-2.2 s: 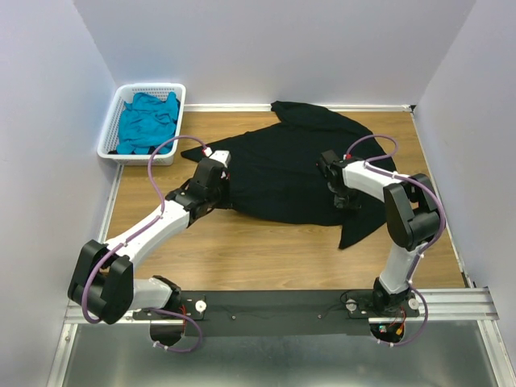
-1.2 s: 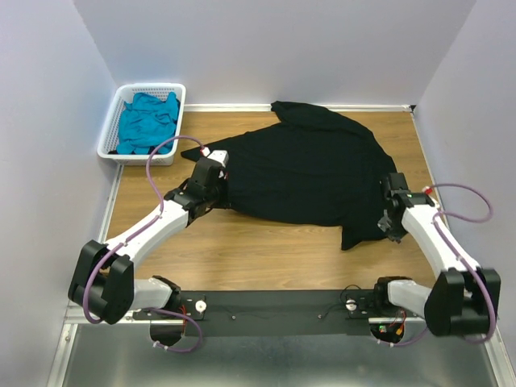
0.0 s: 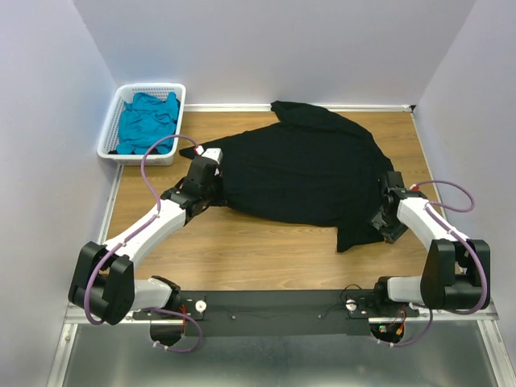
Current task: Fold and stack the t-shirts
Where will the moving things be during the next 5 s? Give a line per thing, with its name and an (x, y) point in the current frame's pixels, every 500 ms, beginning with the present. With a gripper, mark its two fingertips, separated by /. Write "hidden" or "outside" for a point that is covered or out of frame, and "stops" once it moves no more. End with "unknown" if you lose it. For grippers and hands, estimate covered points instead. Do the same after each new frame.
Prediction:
black t-shirt with blue star logo: (306, 171) (306, 171) (306, 171) (305, 171) (300, 156) (300, 129) (313, 142) (314, 189) (299, 195) (295, 192) (290, 190)
robot's left gripper: (222, 195)/(222, 195) (222, 195)/(222, 195) (222, 195)/(222, 195) (222, 195)/(222, 195) (208, 176)/(208, 176) (172, 82)/(172, 82) (77, 88)/(77, 88) (186, 96)/(186, 96) (210, 122)/(210, 122) (206, 125)/(206, 125) (200, 108)/(200, 108)
robot's right gripper: (376, 231)/(387, 241) (379, 232)/(387, 240) (383, 231)/(387, 236) (384, 229)/(384, 229) (407, 167)/(407, 167) (498, 73)/(498, 73) outside (485, 43)/(485, 43) (390, 110)/(390, 110) (384, 104)/(384, 104) (383, 128)/(383, 128)

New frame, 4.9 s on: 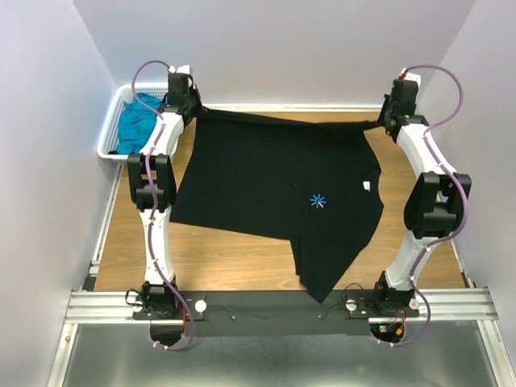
black t-shirt with blue star logo: (291, 189) (288, 193) (285, 197) stops
robot's left gripper: (200, 109)/(200, 109) (198, 115)/(198, 115) (195, 125)/(195, 125) (193, 131)/(193, 131) (192, 134)/(192, 134) (193, 134)/(193, 134) (193, 138)/(193, 138) (194, 144)/(194, 144) stops
robot's right gripper: (386, 119)/(386, 119) (375, 146)/(375, 146) (368, 170)/(368, 170) (361, 197)/(361, 197) (362, 167)/(370, 173) (354, 149)/(359, 154) (352, 145)/(357, 150) (368, 146)/(368, 146) (367, 146)/(374, 153) (340, 171)/(348, 175) (310, 182)/(320, 180)

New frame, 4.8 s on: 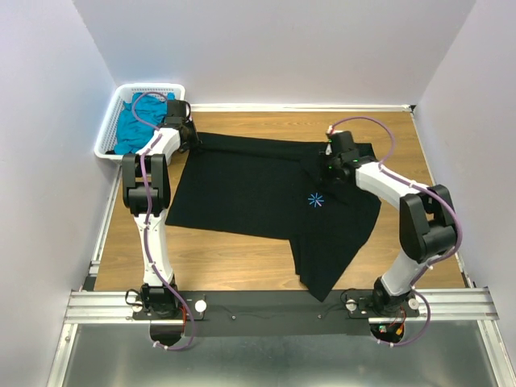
black t-shirt with blue star logo: (285, 198) (285, 198) (285, 198) (284, 198) (283, 199) (282, 200) (282, 202) (283, 204) (284, 205) (284, 205) (296, 202)
robot's left gripper: (195, 146)/(195, 146) (195, 146)/(195, 146) (194, 146)/(194, 146) (193, 146)/(193, 146) (187, 145)/(187, 145) (186, 146)/(186, 146) (182, 144)/(182, 144) (183, 166)/(196, 163) (182, 152)/(202, 148) (189, 150)/(208, 147) (194, 157)/(212, 154)
robot's right gripper: (318, 178)/(328, 177) (314, 186)/(321, 183) (322, 184)/(324, 183) (325, 180)/(325, 180) (328, 179)/(328, 179) (328, 184)/(328, 184) (330, 185)/(330, 185) (332, 194)/(333, 193) (345, 179)/(356, 179) (353, 174)/(361, 178) (376, 175)/(380, 178)

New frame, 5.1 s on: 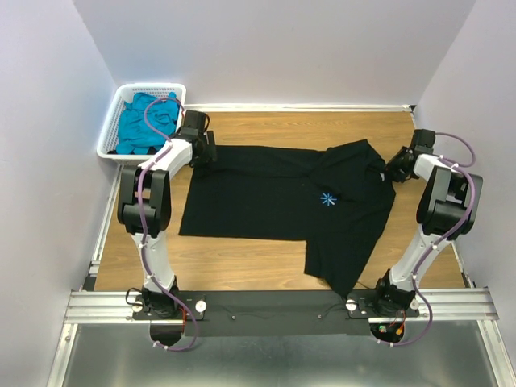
robot's left gripper: (193, 162)/(211, 160) (194, 166)/(208, 163) (202, 163)/(214, 158) (203, 169)/(211, 163) (204, 174)/(211, 169) (204, 171)/(204, 171) (197, 174)/(199, 173) (193, 161)/(209, 155) (212, 153)/(226, 150) (206, 162)/(219, 158) (201, 169)/(215, 165)
robot's right gripper: (382, 172)/(385, 176) (382, 162)/(387, 166) (346, 171)/(352, 175) (340, 171)/(346, 175) (339, 174)/(345, 178) (339, 176)/(345, 179) (346, 178)/(352, 182) (361, 178)/(369, 183) (375, 186)/(383, 191) (369, 193)/(377, 198) (363, 193)/(369, 197)

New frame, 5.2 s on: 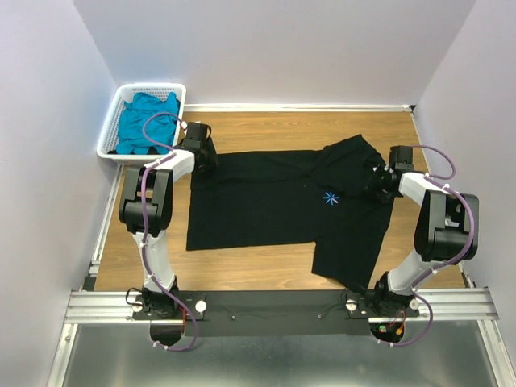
robot's right gripper: (362, 193)/(369, 197) (364, 194)/(366, 195) (365, 164)/(373, 169) (360, 141)/(369, 146) (356, 137)/(362, 142) (365, 145)/(365, 145) (376, 158)/(376, 158) (374, 162)/(374, 162) (375, 139)/(383, 146) (369, 144)/(374, 148) (378, 150)/(378, 150)

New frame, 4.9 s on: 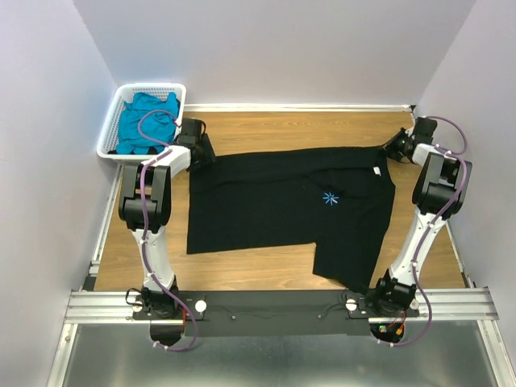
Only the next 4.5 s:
robot's left gripper: (196, 167)/(211, 161) (192, 161)/(215, 154) (183, 172)/(209, 169) (173, 177)/(199, 173) (171, 177)/(197, 172) (173, 176)/(198, 172) (175, 177)/(200, 173) stops
robot's right gripper: (378, 150)/(378, 150) (380, 141)/(385, 145) (324, 182)/(329, 181) (327, 189)/(332, 187) (328, 189)/(334, 188) (332, 189)/(332, 189) (327, 185)/(327, 185) (316, 195)/(317, 195) (343, 180)/(352, 182) (367, 188)/(374, 193)

